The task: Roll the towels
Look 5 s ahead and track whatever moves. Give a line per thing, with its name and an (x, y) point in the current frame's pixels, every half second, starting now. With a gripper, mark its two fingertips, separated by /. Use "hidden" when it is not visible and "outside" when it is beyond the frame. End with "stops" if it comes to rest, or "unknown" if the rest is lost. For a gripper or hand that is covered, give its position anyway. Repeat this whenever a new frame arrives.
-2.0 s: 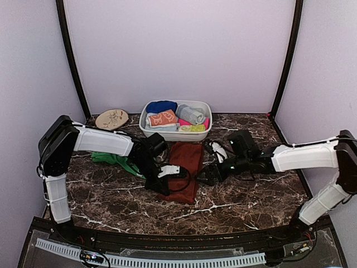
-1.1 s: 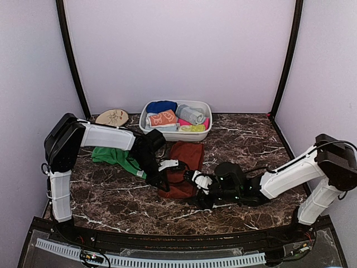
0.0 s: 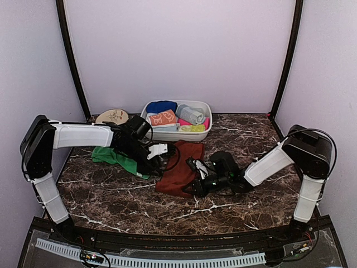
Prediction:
robot's left gripper: (161, 167)/(161, 176) (166, 188)/(164, 197) (168, 184)/(165, 194) (168, 186)/(168, 187) (162, 197)/(162, 198) (164, 197)/(164, 197) (164, 197)/(164, 198) (162, 193)/(160, 198) (151, 177)/(149, 184) (166, 186)/(163, 194) (167, 187)/(166, 192)
robot's right gripper: (183, 190)/(183, 190) (184, 190)/(184, 190) (185, 190)/(185, 190) (187, 189)/(191, 189) (197, 196)/(205, 181) (185, 220)/(186, 203) (175, 207)/(175, 193) (176, 198)/(177, 194) (179, 194)/(179, 193) stops

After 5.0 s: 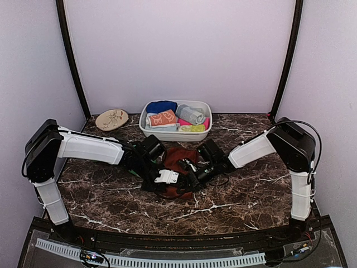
dark red towel: (177, 174) (177, 174) (177, 174) (175, 176) (170, 182) (170, 182) (170, 182) (171, 180) stops
robot's left gripper: (167, 187)/(166, 192) (166, 187)/(163, 197) (167, 191)/(166, 193) (164, 188)/(164, 189) (158, 199)/(158, 199) (160, 200)/(160, 200) (159, 199)/(159, 200) (158, 195)/(159, 198) (146, 175)/(145, 181) (158, 188)/(156, 196) (163, 186)/(161, 192)
robot's right gripper: (178, 193)/(178, 193) (178, 193)/(178, 193) (178, 193)/(178, 194) (181, 180)/(194, 176) (212, 155)/(231, 147) (191, 216)/(193, 193) (172, 212)/(170, 198) (172, 203)/(172, 199) (172, 199)/(172, 197) (173, 193)/(174, 193) (173, 192)/(173, 192)

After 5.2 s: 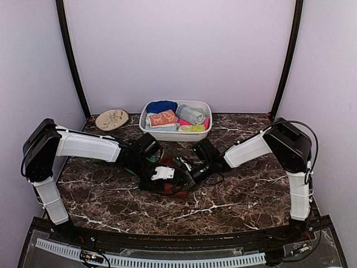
dark red towel: (171, 178) (174, 175) (174, 175) (174, 175) (172, 175) (172, 174) (173, 177) (174, 181) (175, 185) stops
robot's left gripper: (163, 188)/(163, 189) (166, 186)/(166, 187) (166, 186)/(166, 187) (166, 186)/(166, 187) (159, 180)/(159, 183) (148, 174)/(147, 179) (162, 182)/(161, 190) (165, 181)/(163, 191) (166, 187)/(163, 199) (166, 191)/(166, 192) (167, 191)/(167, 192)
robot's right gripper: (173, 192)/(174, 192) (187, 182)/(194, 177) (182, 203)/(186, 183) (173, 201)/(171, 186) (171, 188)/(171, 187) (172, 185)/(172, 184) (174, 194)/(174, 194) (175, 193)/(175, 194) (175, 193)/(175, 193) (176, 190)/(177, 191) (196, 174)/(210, 165)

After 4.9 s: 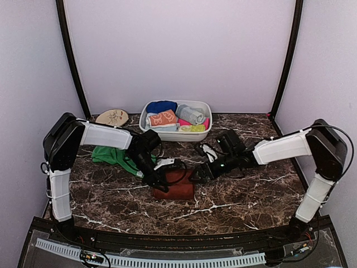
dark red towel: (175, 185) (175, 185) (175, 185) (174, 183) (172, 180) (174, 177) (177, 176) (179, 175) stops
robot's left gripper: (167, 191)/(167, 192) (168, 190)/(168, 191) (168, 190)/(168, 191) (165, 186)/(165, 189) (151, 172)/(150, 179) (163, 180)/(161, 188) (166, 178)/(164, 185) (170, 176)/(169, 180) stops
robot's right gripper: (189, 180)/(200, 174) (207, 165)/(223, 152) (181, 204)/(182, 187) (176, 193)/(176, 190) (174, 186)/(174, 185) (176, 182)/(176, 182) (176, 180)/(176, 180) (187, 174)/(190, 174) (208, 149)/(226, 138) (193, 198)/(199, 173) (177, 194)/(178, 178)

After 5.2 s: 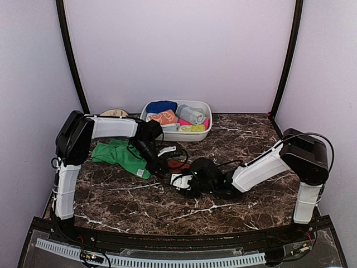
dark red towel: (180, 175) (178, 172) (179, 170) (180, 170) (183, 171) (180, 178) (173, 186) (173, 186) (173, 186) (173, 183) (172, 180)
robot's left gripper: (168, 177)/(168, 180) (159, 167)/(160, 175) (148, 137)/(154, 152) (171, 164)/(169, 179) (174, 168)/(173, 175) (173, 177)/(173, 179) (166, 187)/(165, 188) (166, 186)/(166, 187) (166, 186)/(166, 187) (153, 172)/(154, 176) (155, 170)/(154, 180)
robot's right gripper: (178, 187)/(180, 175) (178, 178)/(180, 175) (180, 176)/(181, 175) (183, 174)/(184, 173) (183, 173)/(184, 173) (196, 176)/(205, 167) (210, 156)/(224, 144) (187, 199)/(191, 177) (176, 195)/(177, 183) (174, 192)/(176, 183) (175, 187)/(177, 182)

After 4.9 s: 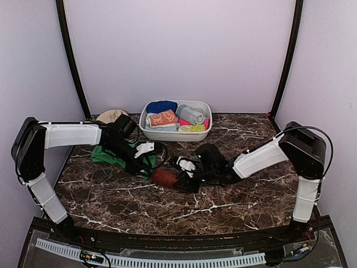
dark red towel: (172, 180) (174, 179) (177, 179) (182, 178) (175, 159) (158, 118) (160, 110) (167, 106) (177, 91) (184, 110) (190, 126)
robot's left gripper: (152, 167)/(151, 176) (170, 173)/(167, 184) (175, 174)/(171, 185) (178, 174)/(176, 182) (180, 172)/(179, 175) (147, 102)/(147, 105) (152, 112)/(153, 115) (151, 104)/(152, 107) (182, 89)/(183, 92) (186, 123)/(186, 126) (186, 112)/(187, 133)
robot's right gripper: (175, 188)/(177, 183) (175, 185)/(177, 182) (178, 183)/(179, 181) (182, 180)/(184, 178) (196, 171)/(198, 169) (225, 128)/(229, 126) (226, 139)/(231, 137) (226, 140)/(231, 138) (228, 142)/(232, 140) (230, 144)/(235, 143) (229, 146)/(234, 144)

